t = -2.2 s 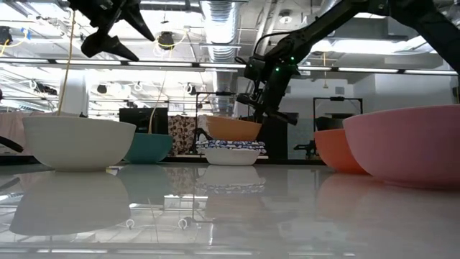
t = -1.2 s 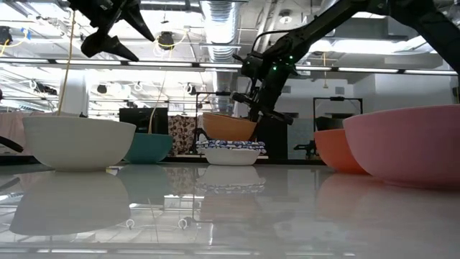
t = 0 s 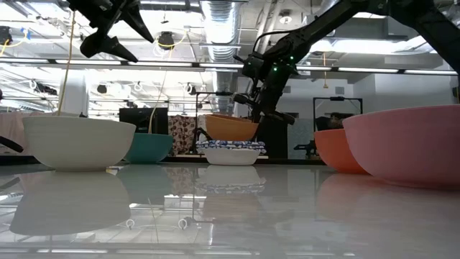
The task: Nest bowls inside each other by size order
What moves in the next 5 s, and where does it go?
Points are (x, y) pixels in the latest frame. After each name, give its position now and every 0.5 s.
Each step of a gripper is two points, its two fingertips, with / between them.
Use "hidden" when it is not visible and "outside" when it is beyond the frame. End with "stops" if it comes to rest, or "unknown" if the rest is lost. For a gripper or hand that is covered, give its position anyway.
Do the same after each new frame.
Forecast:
orange bowl: (231, 129) (233, 130) (231, 129) (228, 141) (231, 141) stops
robot's right gripper: (250, 135)/(250, 135) (252, 137)/(253, 137) (250, 136)/(251, 136) (247, 146)/(247, 146) (251, 147)/(254, 148) (247, 144)/(257, 146) (242, 127)/(254, 130) (264, 94)/(274, 97) outside/(291, 12) outside outside

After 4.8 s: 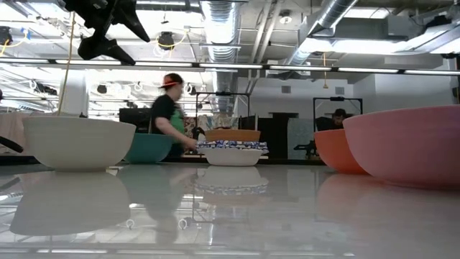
blue-grey bowl: hidden hidden hidden hidden hidden hidden hidden hidden (449, 3) (352, 10) (260, 62)
robot's left gripper: (136, 62)/(149, 42) (136, 61)/(148, 40) (136, 61)/(148, 40) (136, 62)/(148, 42) (133, 64)/(146, 44) (132, 66)/(145, 46) (132, 66)/(145, 47) (131, 66)/(145, 48) (132, 66)/(145, 48) (133, 65)/(143, 46) (130, 67)/(141, 49)
robot's right gripper: outside outside outside outside outside outside outside outside outside (398, 11)/(398, 12) (273, 76)/(274, 76)

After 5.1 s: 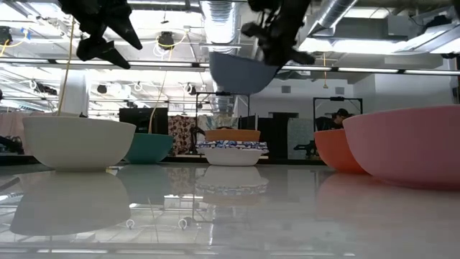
blue-grey bowl: (243, 74) (239, 91) (236, 108) (233, 123) (236, 128) (234, 130) (231, 134) stops
robot's right gripper: (265, 82)/(265, 83) (249, 114)/(249, 114) (260, 128)/(261, 128) (253, 126)/(254, 126) (259, 132)/(260, 132) (253, 131)/(259, 133) (246, 121)/(259, 126) (241, 108)/(253, 114) (241, 110)/(250, 115) (277, 65)/(283, 70) (341, 16)/(348, 24)

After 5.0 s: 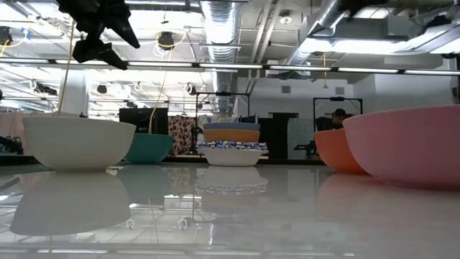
coral red bowl: (356, 150) (356, 150) (356, 150) (356, 150) (356, 150) (355, 150) (334, 129) (285, 82) (241, 83) (230, 109) (234, 121)
robot's left gripper: (127, 68)/(139, 47) (127, 67)/(139, 47) (126, 68)/(139, 47) (126, 68)/(139, 47) (125, 69)/(139, 48) (125, 70)/(140, 51) (125, 70)/(140, 51) (125, 70)/(140, 52) (121, 73)/(136, 55) stops
robot's right gripper: (341, 16)/(348, 24) (401, 75)/(416, 80) (376, 115)/(394, 116) (364, 125)/(380, 124) (373, 141)/(386, 138) (379, 153)/(386, 153) (356, 136)/(357, 136) (304, 88)/(304, 88) (254, 88)/(254, 88) (249, 115)/(249, 115) (252, 122)/(254, 123)

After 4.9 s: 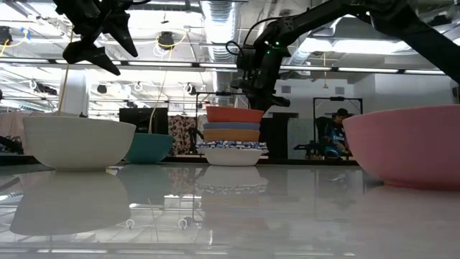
robot's left gripper: (121, 73)/(137, 56) (121, 73)/(137, 56) (121, 73)/(136, 57) (121, 74)/(137, 58) (120, 74)/(137, 58) (122, 75)/(138, 58) (137, 80)/(152, 61) (143, 85)/(158, 67) stops
robot's right gripper: (253, 123)/(254, 123) (248, 120)/(257, 123) (253, 93)/(261, 97) (247, 112)/(253, 116) (248, 98)/(254, 103) (321, 48)/(326, 54) (391, 58)/(397, 67) (412, 101)/(419, 105) (423, 102)/(428, 107) (427, 107)/(434, 116) (448, 138)/(452, 140)

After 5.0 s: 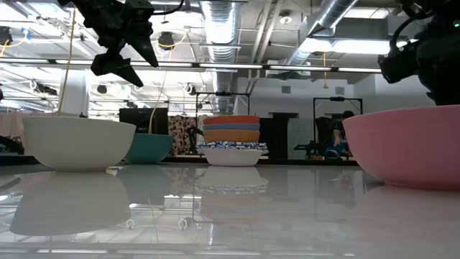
pink bowl: (424, 146) (440, 146) (338, 121) (255, 45) (237, 53) (237, 74) (237, 94) (236, 108) (235, 113) (235, 117) (234, 119)
robot's left gripper: (143, 85)/(157, 66) (142, 85)/(156, 66) (158, 69)/(173, 44) (184, 25)/outside (170, 7)/outside (156, 16)/outside (155, 18)/outside (155, 19)/outside (150, 30)/(157, 2) (141, 44)/(152, 20) (141, 46)/(151, 22)
robot's right gripper: (448, 138)/(452, 140) (452, 143)/(452, 143) (365, 122)/(366, 122) (283, 59)/(284, 60) (261, 62)/(261, 62) (254, 93)/(255, 93) (260, 111)/(261, 111) (257, 109)/(260, 111) (251, 106)/(260, 111) (249, 93)/(256, 97) (252, 108)/(259, 112)

